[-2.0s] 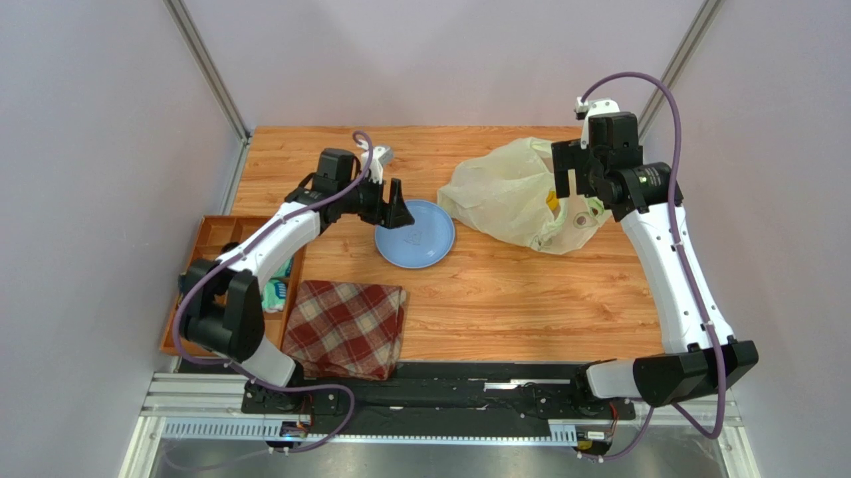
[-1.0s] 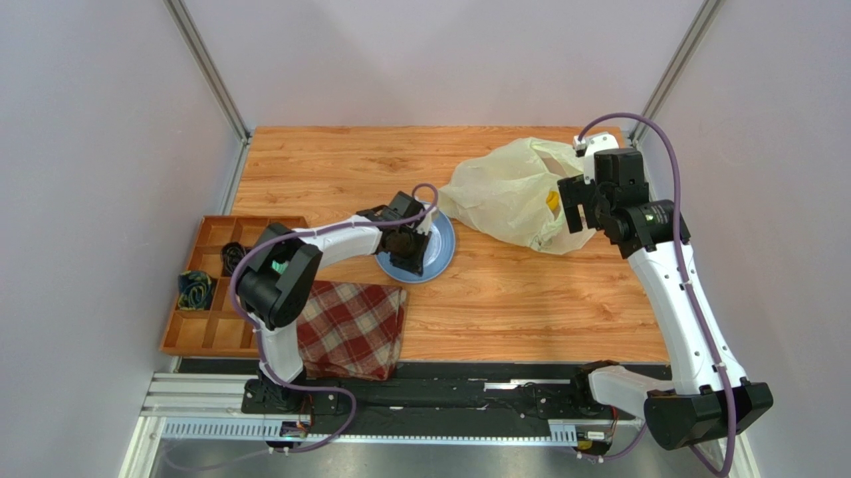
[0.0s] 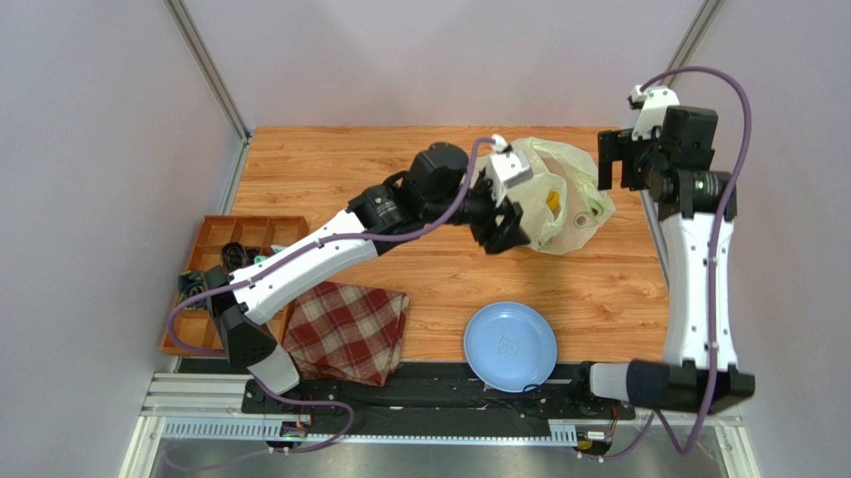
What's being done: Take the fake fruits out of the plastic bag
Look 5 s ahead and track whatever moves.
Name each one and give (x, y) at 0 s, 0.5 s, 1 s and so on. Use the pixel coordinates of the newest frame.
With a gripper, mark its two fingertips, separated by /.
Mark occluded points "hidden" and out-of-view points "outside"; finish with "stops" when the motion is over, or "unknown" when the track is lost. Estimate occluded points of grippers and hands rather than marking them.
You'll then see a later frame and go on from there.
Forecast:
pale green plastic bag: (529, 195) (527, 195) (523, 173) (495, 120) (473, 195) (470, 221) (464, 223) (459, 224) (451, 218) (455, 222) (457, 223)
yellow banana bunch: (549, 202) hidden (528, 185) hidden (449, 214) (453, 238) (449, 242) (451, 242) stops
red-orange round fruit: hidden hidden (528, 173) hidden hidden hidden hidden hidden (492, 216) hidden hidden
robot's left gripper: (520, 216)/(533, 242) (557, 216)/(576, 236) (545, 206)/(545, 206) (421, 64)/(421, 64) (410, 213)/(410, 213) (412, 213)/(412, 213) (395, 219)/(395, 219) (393, 223)/(393, 223) stops
robot's right gripper: (600, 173)/(647, 168) (583, 200)/(620, 192) (589, 178)/(589, 177) (548, 63)/(548, 63) (548, 205)/(553, 203) (476, 207)/(491, 182) (459, 243)/(460, 240) (475, 259)/(475, 259) (485, 202)/(485, 202) (452, 247)/(454, 239) (452, 261)/(458, 238)

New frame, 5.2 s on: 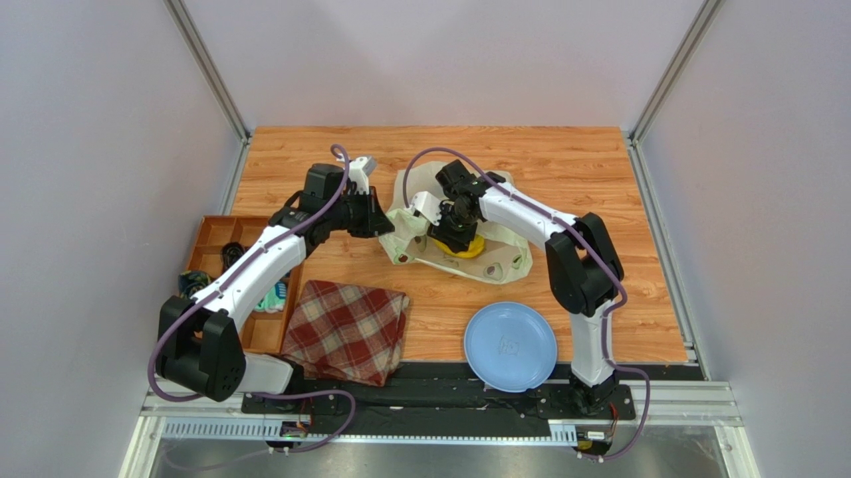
blue plate: (511, 347) (511, 347) (511, 347) (511, 347) (511, 347) (507, 331) (501, 300) stops
pale green plastic bag: (457, 223) (459, 219) (453, 218) (456, 214) (454, 215) (453, 214) (453, 210) (451, 207) (454, 211) (458, 214) (461, 207)
yellow banana bunch: (457, 240) (456, 247) (467, 289) (506, 350) (512, 348) (497, 318) (491, 283) (489, 304) stops
robot's left gripper: (393, 227)/(393, 227) (393, 209)/(393, 209) (395, 207)/(395, 207) (391, 209)/(391, 209) (389, 217)/(389, 217) (388, 220)/(388, 220) (392, 212)/(392, 212) (390, 212)/(390, 212) (389, 219)/(389, 219) (392, 221)/(392, 221) (404, 208)/(404, 208)
robot's right gripper: (455, 251)/(457, 240) (466, 254)/(467, 246) (471, 309)/(468, 300) (524, 360)/(523, 351) (515, 358)/(516, 350) (491, 332)/(495, 326) (480, 278)/(485, 273) (483, 306)/(488, 302) (469, 310)/(490, 297) (470, 242)/(475, 231) (475, 227)/(478, 222)

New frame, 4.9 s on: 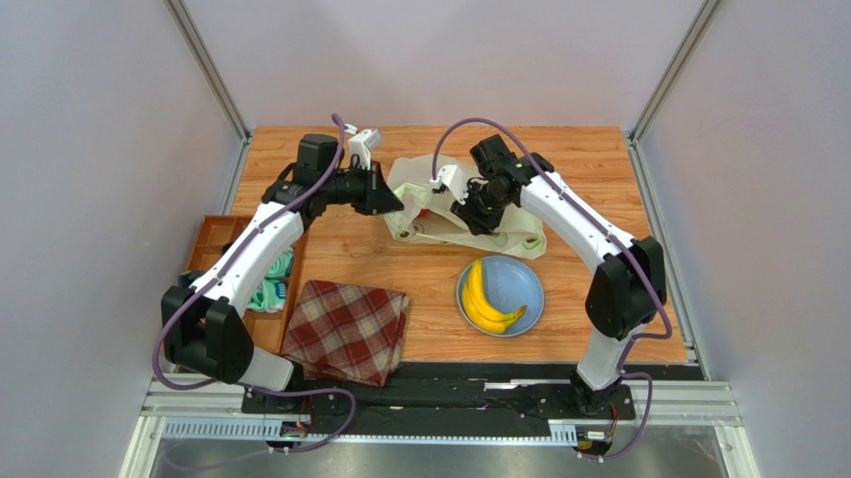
pale green plastic bag: (461, 210) (461, 198) (459, 202) (459, 210) (449, 235) (445, 242) (443, 243) (443, 241) (444, 238) (448, 232) (445, 231)
oblong yellow fruit: hidden (453, 207) (457, 210) (460, 219) (451, 240) (447, 246) (442, 244) (443, 242) (443, 237) (464, 226) (537, 213)
bright red fruit: (422, 211) (420, 206) (422, 212) hidden hidden hidden (408, 250) (407, 250) (407, 247) (408, 237) (408, 236)
red-orange round fruit: hidden (489, 200) hidden hidden (488, 242) hidden hidden hidden hidden hidden hidden
robot's left gripper: (403, 206)/(403, 206) (406, 211)/(406, 211) (405, 225)/(405, 225) (399, 238)/(399, 238) (387, 253)/(387, 253) (387, 254)/(387, 254) (387, 254)/(387, 254) (388, 254)/(388, 254) (390, 251)/(390, 251) (390, 224)/(390, 224) (392, 221)/(392, 221)
robot's right gripper: (475, 233)/(477, 226) (510, 176)/(516, 170) (479, 206)/(486, 196) (491, 237)/(493, 234) (477, 241)/(478, 237) (466, 260)/(472, 241) (457, 256)/(463, 236) (452, 257)/(459, 236) (453, 247)/(456, 237) (483, 260)/(484, 249) (549, 236)/(558, 227)

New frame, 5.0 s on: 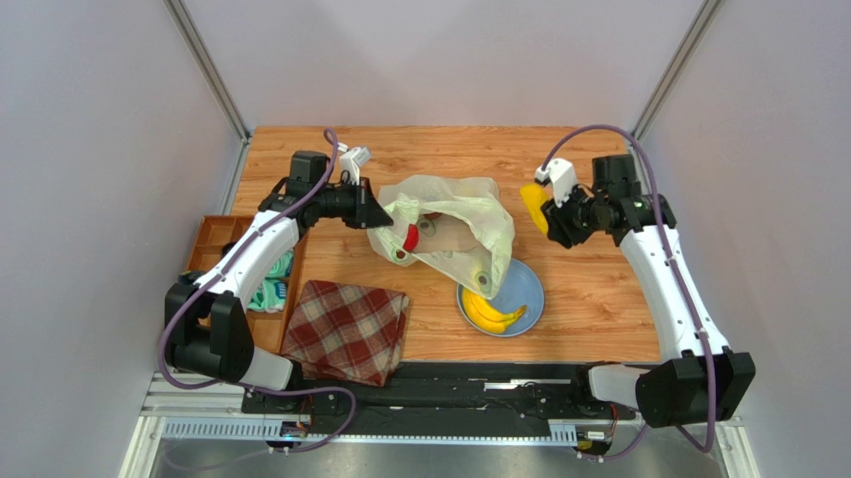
pale green plastic bag: (445, 231) (444, 231) (440, 231) (438, 228) (440, 227) (442, 224) (448, 212) (455, 210) (465, 226) (457, 218) (446, 205)
oblong yellow fruit: (537, 208) (521, 271) (505, 282) (497, 289) stops
bright red fruit: (408, 236) (408, 236) (408, 236) (408, 236) (408, 236) (410, 234) (414, 227) (425, 225) (448, 232) hidden hidden
red-orange round fruit: hidden hidden hidden hidden hidden hidden hidden hidden (512, 221) (495, 207) (474, 191)
robot's left gripper: (392, 221)/(392, 221) (392, 219)/(392, 219) (392, 221)/(392, 221) (392, 221)/(392, 221) (392, 221)/(392, 221) (394, 216)/(394, 216) (395, 218)/(395, 218) (397, 239)/(397, 239) (408, 254)/(408, 254) (417, 251)/(417, 251) (419, 254)/(419, 254)
robot's right gripper: (549, 236)/(558, 227) (540, 291)/(546, 284) (520, 293)/(525, 285) (502, 303)/(513, 286) (506, 229)/(517, 203) (463, 246)/(464, 239) (495, 212)/(495, 212) (525, 216)/(525, 216) (519, 224)/(522, 221) (497, 223)/(519, 200) (489, 198)/(498, 188)

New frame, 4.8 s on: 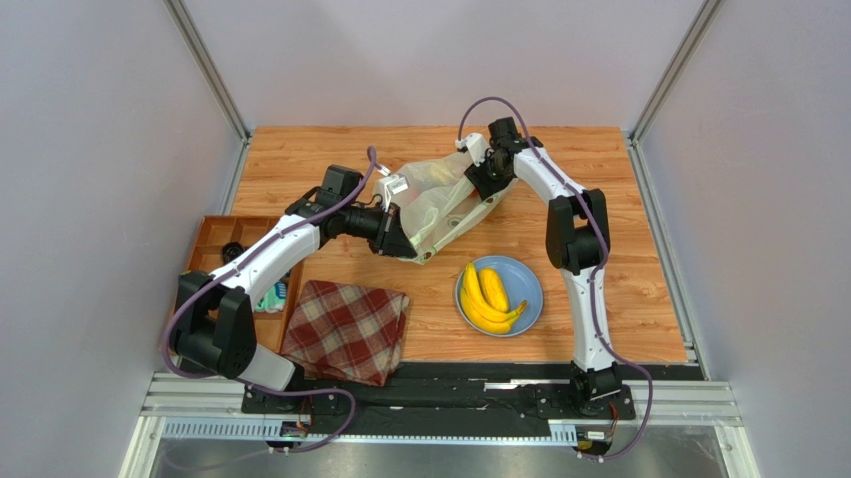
pale green plastic bag: (443, 206) (453, 205) (453, 199) (433, 220) (428, 219) (428, 220) (414, 224) (406, 222) (415, 227) (415, 229) (407, 236)
red-orange round fruit: (476, 193) (471, 187) (469, 187) (459, 212) (449, 201) (439, 199) (455, 223) (439, 212) (431, 209) (428, 206) hidden
dark purple plum: hidden hidden hidden hidden (419, 228) (420, 227) (426, 236) (416, 231) (410, 231) (407, 237) (404, 240)
robot's left gripper: (418, 256)/(418, 256) (426, 236)/(426, 236) (429, 225)/(429, 225) (414, 233)/(414, 233) (413, 249)/(413, 249) (412, 251)/(412, 251) (380, 272)/(380, 272) (386, 277)/(386, 277) (387, 278)/(387, 278) (390, 271)/(390, 271) (376, 290)/(376, 290)
robot's right gripper: (486, 198)/(497, 187) (496, 202)/(505, 191) (480, 209)/(491, 199) (445, 224)/(465, 203) (441, 216)/(463, 197) (448, 213)/(462, 201) (460, 243)/(481, 222) (440, 229)/(460, 209) (447, 220)/(454, 210) (437, 238)/(451, 219) (394, 247)/(415, 231)

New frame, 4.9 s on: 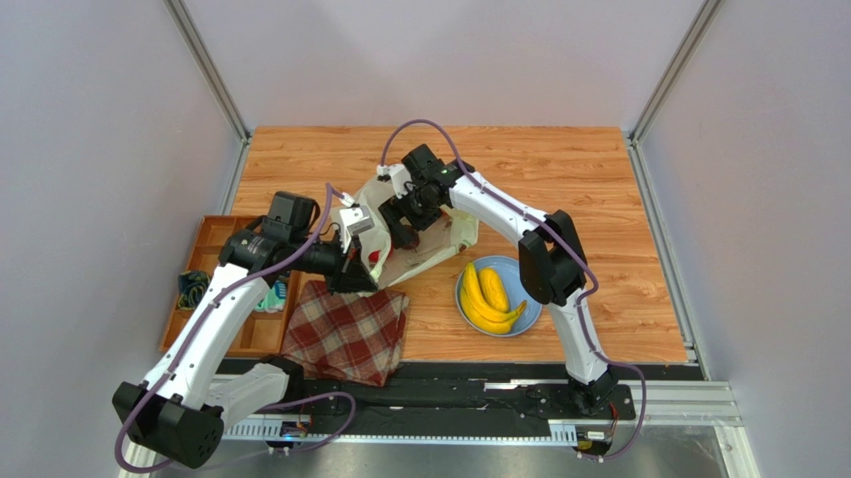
pale green plastic bag: (408, 235) (397, 247) (386, 255) (390, 249) (394, 246) (389, 249) (379, 254) (371, 258) (375, 255) (382, 250) (382, 248)
bright red fruit: (374, 256) (363, 268) hidden hidden hidden hidden (340, 266) hidden (375, 234) (435, 234) (504, 248)
dark purple plum: (406, 239) (390, 248) (387, 267) (390, 273) (391, 272) (391, 269) (382, 267) (370, 271) (373, 268) stops
robot's left gripper: (378, 288)/(378, 288) (373, 298)/(373, 298) (373, 299)/(373, 299) (371, 278)/(371, 278) (368, 247)/(368, 247) (346, 274)/(346, 274) (332, 281)/(332, 281) (334, 280)/(334, 280) (333, 282)/(333, 282) (344, 263)/(344, 263) (346, 262)/(346, 262)
robot's right gripper: (397, 246)/(418, 229) (360, 245)/(385, 233) (339, 280)/(362, 269) (379, 250)/(389, 243) (459, 259)/(466, 243) (380, 259)/(395, 246) (336, 263)/(358, 250) (316, 273)/(334, 266) (360, 258)/(373, 251) (423, 240)/(429, 224) (522, 277)/(534, 263)

